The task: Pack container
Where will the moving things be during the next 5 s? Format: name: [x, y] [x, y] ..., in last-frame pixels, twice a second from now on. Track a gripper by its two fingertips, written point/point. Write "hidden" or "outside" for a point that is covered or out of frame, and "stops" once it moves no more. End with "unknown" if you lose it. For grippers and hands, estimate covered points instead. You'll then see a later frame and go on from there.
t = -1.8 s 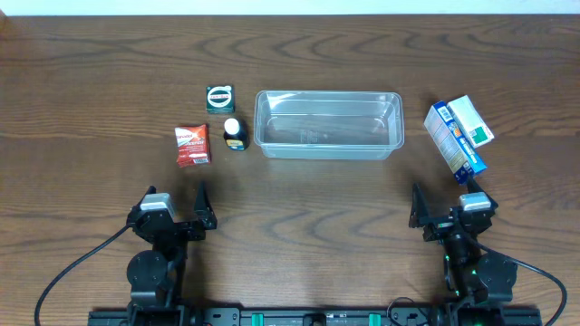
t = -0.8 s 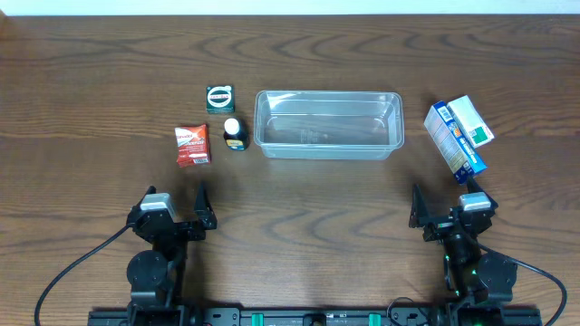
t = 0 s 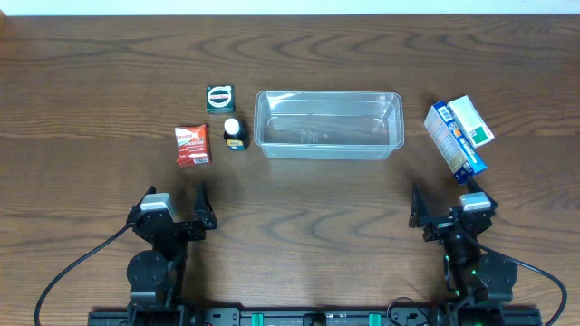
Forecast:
robot's right gripper: [417, 185]/[466, 177] [417, 185]/[466, 177] [417, 185]/[466, 177] [417, 185]/[466, 177] [417, 185]/[466, 177] [417, 185]/[466, 177] [407, 188]/[452, 177] [417, 125]/[466, 117] [421, 119]/[465, 101] [435, 129]/[472, 117] [447, 132]/[468, 127]

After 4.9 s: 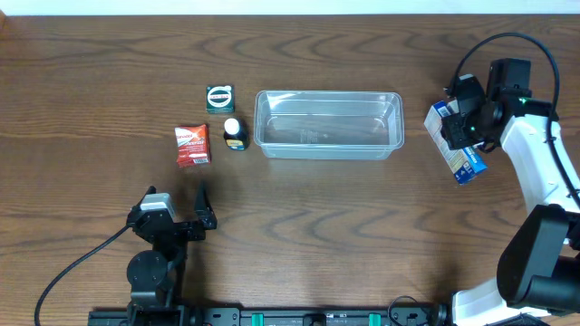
blue KoolFever box: [455, 142] [455, 142] [456, 142] [460, 126] [430, 115] [377, 108] [366, 116] [362, 121] [358, 123] [354, 125] [349, 129]
robot's right gripper: [445, 133]/[466, 126] [450, 133]/[463, 130] [456, 133]/[456, 133] [455, 127]/[455, 127] [452, 95]/[452, 95] [385, 106]/[385, 106] [369, 114]/[369, 114] [359, 116]/[359, 116] [355, 121]/[355, 121] [350, 125]/[350, 125] [345, 129]/[345, 129]

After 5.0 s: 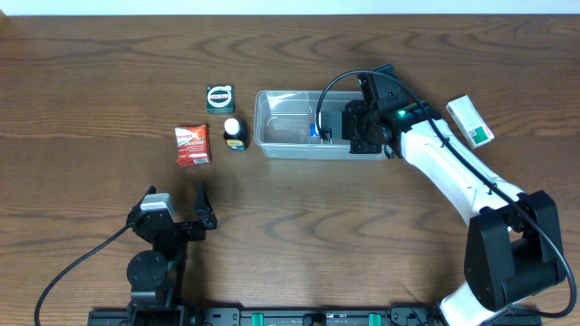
blue KoolFever box: [349, 129] [352, 128] [355, 127] [353, 129] [353, 133] [353, 136] [353, 136] [353, 136] [352, 138] [351, 142] [351, 143]
robot's right gripper: [345, 129]/[345, 129] [348, 126]/[348, 126] [352, 124]/[352, 124] [352, 130]/[352, 116] [343, 130]/[347, 107] [330, 135]/[351, 91] [347, 114]/[351, 112] [354, 133]/[354, 133] [354, 140]/[354, 140] [355, 141]/[355, 141] [355, 145]/[355, 145]

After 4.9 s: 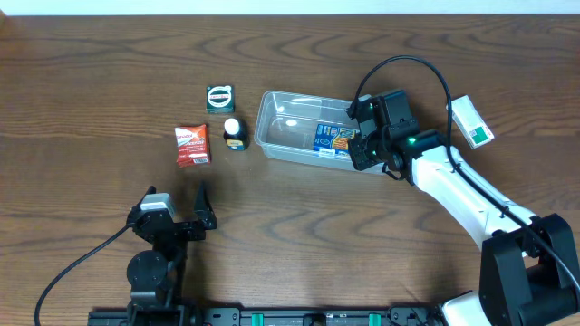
blue KoolFever box: [351, 144] [352, 141] [353, 141] [353, 141] [353, 141] [354, 135] [354, 130] stops
robot's right gripper: [355, 145]/[355, 145] [355, 149]/[355, 149] [366, 145]/[367, 145] [385, 128]/[385, 128] [380, 124]/[380, 124] [386, 112]/[386, 112] [390, 104]/[390, 104] [395, 85]/[418, 78] [471, 90]/[511, 87] [461, 110]/[496, 100] [455, 126]/[482, 118]

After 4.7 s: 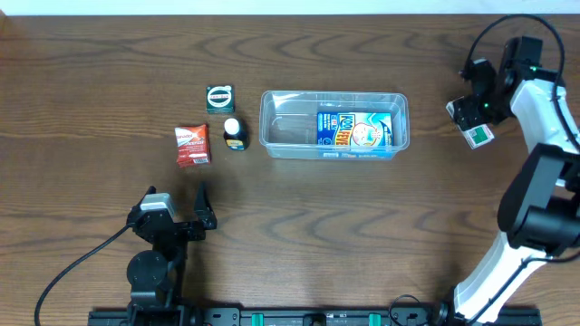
white and green box: [470, 121] [470, 121] [471, 124] [472, 128] [461, 87] [400, 91] [361, 106] [357, 112] [356, 120] [350, 138] [350, 138]
robot's right gripper: [457, 119]/[486, 110] [459, 123]/[482, 118] [464, 125]/[483, 122] [464, 130]/[481, 128] [451, 89]/[466, 85] [388, 93]/[401, 83] [356, 117]/[363, 102] [357, 123]/[362, 107] [359, 125]/[362, 107] [365, 126]/[367, 107] [355, 98]/[369, 58]

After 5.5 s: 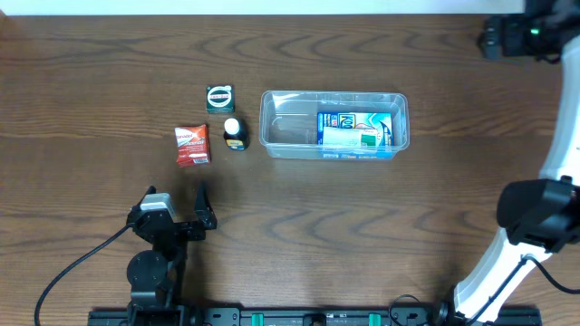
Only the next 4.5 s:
red box: [192, 145] [192, 145] [192, 145] [192, 145] [192, 145] [192, 145] [194, 146] [193, 141] [190, 135] [243, 85]
robot's left gripper: [155, 185]/[205, 185] [167, 187]/[215, 191] [156, 138]/[210, 145] [172, 115]/[219, 118] [158, 125]/[202, 120] [173, 146]/[212, 141] [181, 141]/[212, 139] [189, 146]/[211, 145] [183, 135]/[206, 133] [238, 76]/[265, 79]
robot's right gripper: [479, 40]/[529, 37] [536, 48]/outside stops

